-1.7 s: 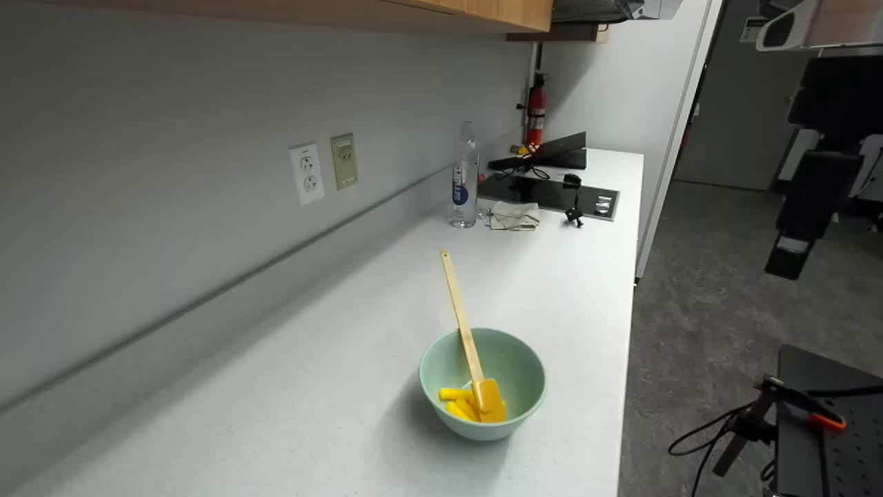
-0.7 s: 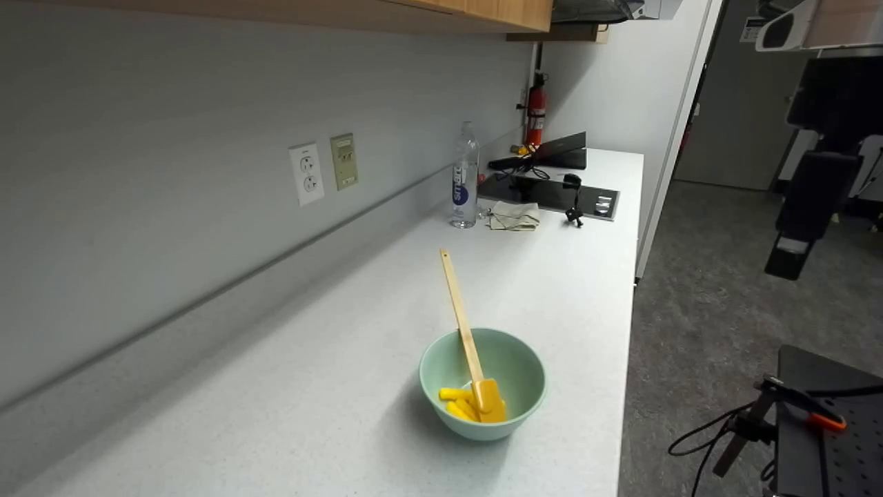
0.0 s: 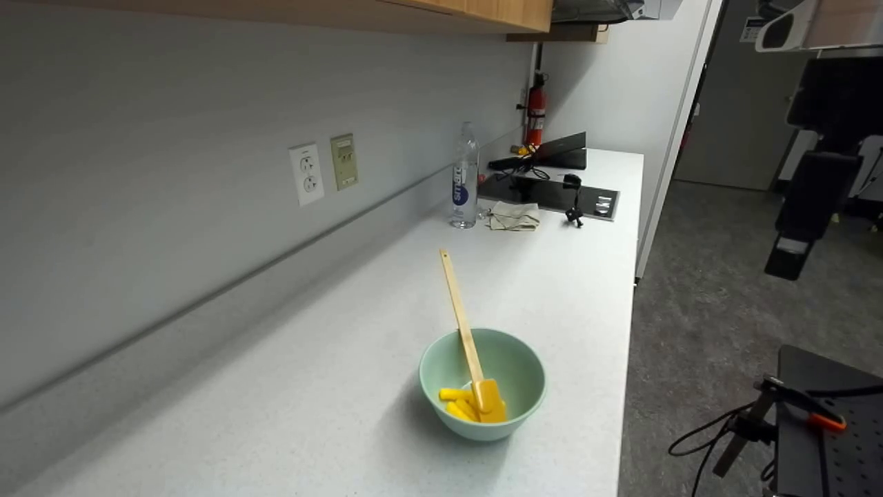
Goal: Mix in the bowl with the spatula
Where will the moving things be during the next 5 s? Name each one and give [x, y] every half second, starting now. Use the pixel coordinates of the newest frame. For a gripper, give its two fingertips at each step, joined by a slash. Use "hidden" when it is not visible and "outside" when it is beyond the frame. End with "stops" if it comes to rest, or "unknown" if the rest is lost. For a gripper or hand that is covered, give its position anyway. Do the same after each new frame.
gripper: [795, 240]/[778, 270] [795, 241]/[778, 270] [795, 241]/[778, 270] [795, 241]/[778, 270] [791, 245]/[773, 275] [729, 242]/[704, 267] [657, 239]/[626, 261] [653, 242]/[622, 264] [654, 243]/[622, 265] [602, 231]/[562, 247] [548, 237]/[502, 248]

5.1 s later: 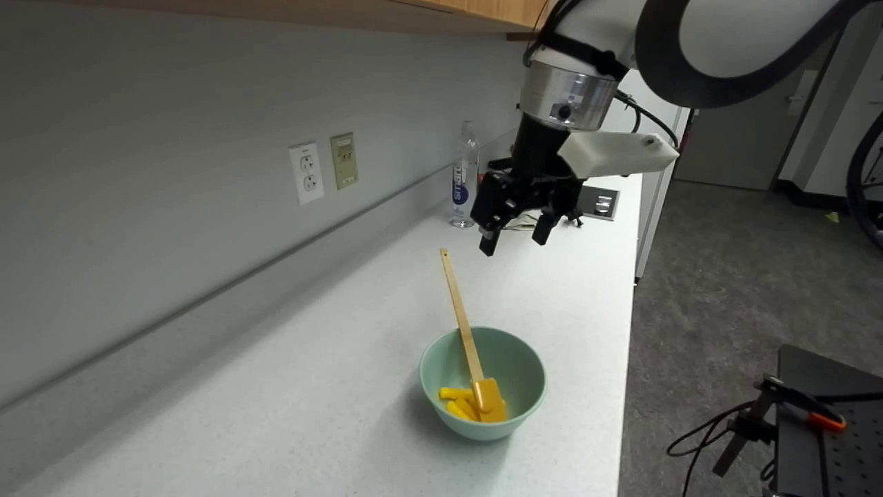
gripper: [536, 241]/[488, 251] [529, 247]/[480, 256] [529, 254]/[481, 265] [497, 259]/[450, 264] [499, 261]/[452, 266] [490, 263]/[444, 265] [470, 274]/[424, 276] [455, 271]/[418, 273] [436, 270]/[425, 271] [428, 262]/[424, 263] [426, 248]/[422, 249]

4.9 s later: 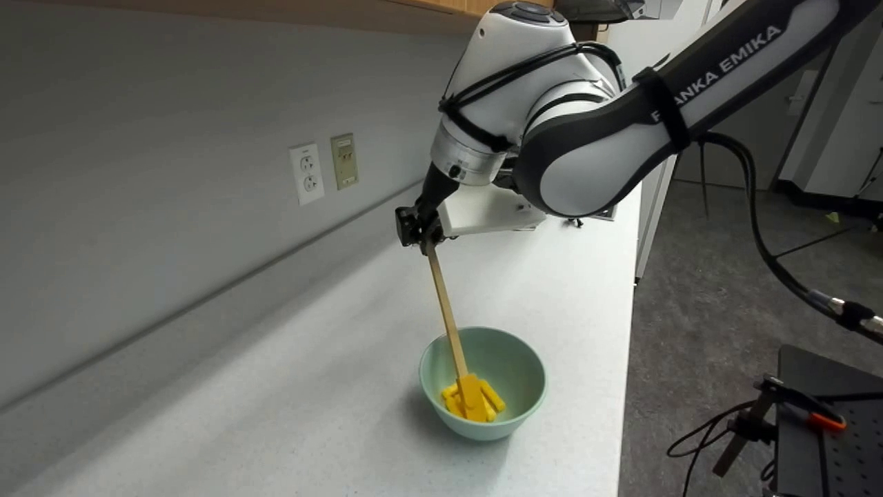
yellow spatula with wooden handle: [454, 338] [466, 361] [472, 373] [470, 369] [467, 365] [464, 358] [460, 349] [461, 345] [464, 333] [463, 320] [467, 347]
mint green bowl: [483, 384] [492, 406] [498, 420] [499, 421] [499, 422] [499, 417] [497, 411] [498, 407] [497, 404] stops
yellow toy fries: [472, 402] [480, 426] [485, 440] [486, 440] [488, 440] [489, 437] [490, 431] [494, 429] [496, 425] [494, 415] [500, 418]
gripper: [425, 252]/[420, 253] [435, 253]/[430, 254] [441, 273]/[436, 273] [433, 249]/[428, 250] [433, 256]/[428, 257] [436, 251]/[431, 251] [422, 228]/[417, 229] [429, 248]/[425, 249] [434, 227]/[429, 227] [433, 216]/[429, 217] [439, 256]/[434, 256]

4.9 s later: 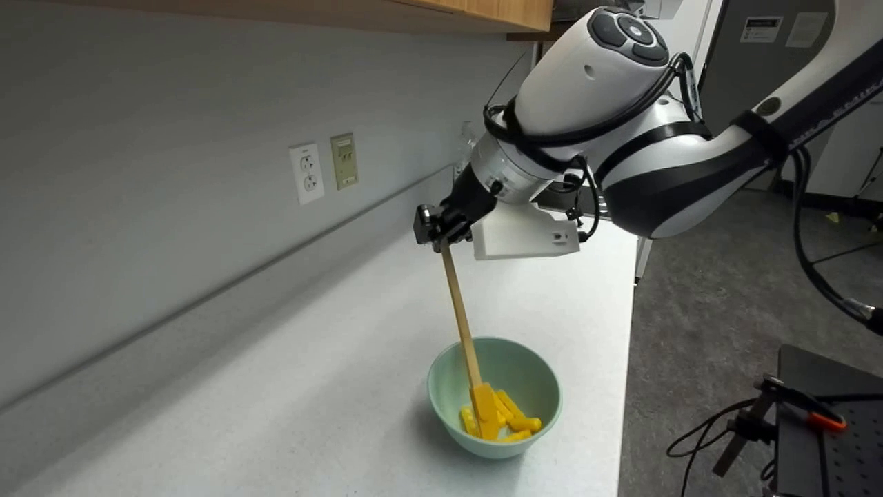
yellow spatula with wooden handle: [468, 349] [466, 340] [464, 330] [476, 352] [469, 338] [463, 316] [461, 318] [466, 339] [462, 334] [459, 328] [464, 340]
yellow toy fries: [499, 418] [503, 418] [507, 417] [505, 426] [502, 421] [501, 426] [498, 429] [502, 433] stops
gripper: [436, 248]/[431, 248] [442, 249]/[438, 249] [438, 230]/[433, 230] [441, 255]/[437, 256] [435, 242]/[431, 243] [422, 214]/[418, 215] [421, 216]/[417, 217] [430, 248]/[425, 249] [428, 232]/[424, 232] [421, 220]/[417, 221] [431, 243]/[426, 244]

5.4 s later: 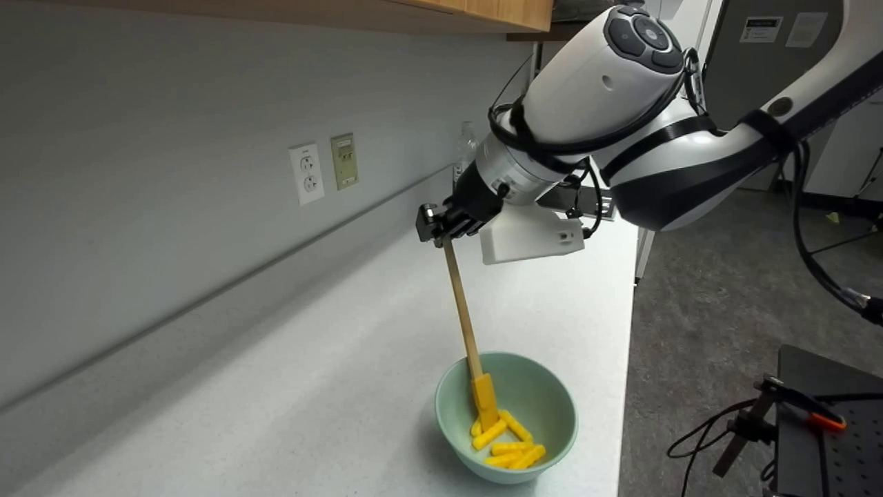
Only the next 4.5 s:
yellow spatula with wooden handle: [470, 342] [473, 350] [473, 355] [473, 368] [475, 373] stops
mint green bowl: [506, 417] [508, 420] [510, 426] [515, 433] stops
yellow toy fries: [508, 443] [509, 446] [511, 453] [515, 463] stops
gripper: [437, 243]/[432, 244] [441, 250]/[436, 250] [442, 250]/[437, 250] [439, 263]/[434, 263] [450, 259]/[429, 258] [463, 261]/[414, 259] [492, 261]/[438, 265] [517, 219]/[465, 225] [533, 193]/[479, 192] [539, 191]/[486, 190]

